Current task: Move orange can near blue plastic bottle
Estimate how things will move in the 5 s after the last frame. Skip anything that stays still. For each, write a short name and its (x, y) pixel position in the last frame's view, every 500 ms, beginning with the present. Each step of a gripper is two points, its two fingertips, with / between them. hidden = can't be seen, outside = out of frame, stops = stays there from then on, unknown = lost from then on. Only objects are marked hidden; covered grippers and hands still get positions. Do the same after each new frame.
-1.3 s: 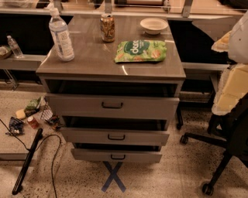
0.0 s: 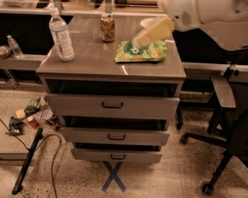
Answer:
orange can: (108, 28) (108, 28) (108, 28) (108, 28) (108, 28) (108, 28) (108, 27) (108, 27) (106, 26) (103, 25) (94, 28)
robot gripper with yellow fingers: (134, 43)/(158, 3) (131, 38)/(161, 2) (121, 38)/(148, 4) (113, 36)/(140, 11) (107, 34)/(131, 17) (101, 32)/(121, 18) (96, 29)/(112, 18) (98, 27)/(106, 21) (98, 25)/(103, 21) (94, 25)/(99, 20) (85, 28)/(90, 23)

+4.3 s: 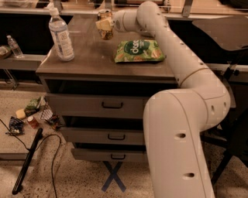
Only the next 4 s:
orange can: (105, 24) (97, 27) (89, 30) (87, 32) (80, 40) (78, 44) (75, 47) stops
robot gripper with yellow fingers: (97, 24)/(102, 19) (88, 27)/(93, 22) (79, 31)/(85, 24) (78, 33)/(83, 27) (71, 41)/(76, 34) (68, 44)/(73, 38) (65, 48)/(70, 41) (70, 49)/(79, 39) (78, 49)/(100, 32)

